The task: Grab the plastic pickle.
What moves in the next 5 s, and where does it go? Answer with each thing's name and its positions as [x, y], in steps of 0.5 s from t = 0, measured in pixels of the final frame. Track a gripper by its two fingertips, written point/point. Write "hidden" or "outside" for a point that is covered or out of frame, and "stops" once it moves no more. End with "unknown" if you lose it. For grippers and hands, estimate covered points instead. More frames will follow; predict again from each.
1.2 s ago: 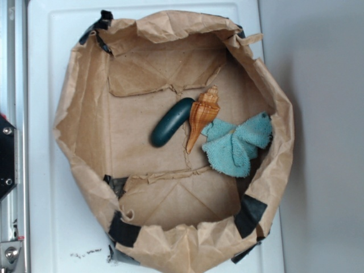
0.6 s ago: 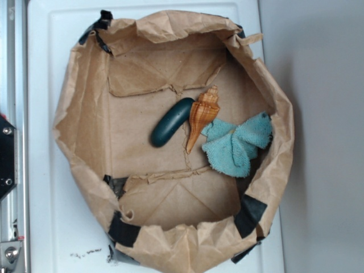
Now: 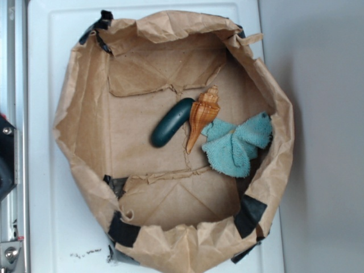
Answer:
dark green plastic pickle: [173, 122] [173, 122] [173, 122] [173, 122] [173, 122] [173, 122] [172, 121] [171, 121] [168, 120] [161, 120] [155, 118]
orange spiral seashell: [202, 115] [202, 115] [202, 115] [202, 115] [202, 115] [203, 115] [204, 115] [206, 114] [213, 111] stops
robot's right gripper: outside outside [75, 127]/[96, 205] [203, 139]/[215, 205] [171, 73]/[166, 132] [165, 70]/[159, 129] [166, 80]/[180, 132] [181, 105]/[202, 148] [191, 107]/[208, 150] [181, 112]/[190, 149] [163, 103]/[174, 149]

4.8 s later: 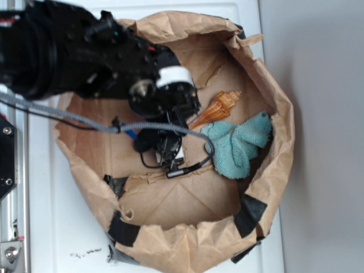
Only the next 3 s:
dark green plastic pickle: [158, 121] [150, 115] [150, 114] [150, 113] [151, 113] [129, 112] [116, 111]
robot's right gripper: [169, 112]/[179, 152] [156, 88]/[165, 135] [152, 88]/[162, 133] [158, 87]/[168, 131] [155, 91]/[165, 131] [145, 102]/[151, 132] [126, 83]/[127, 120]

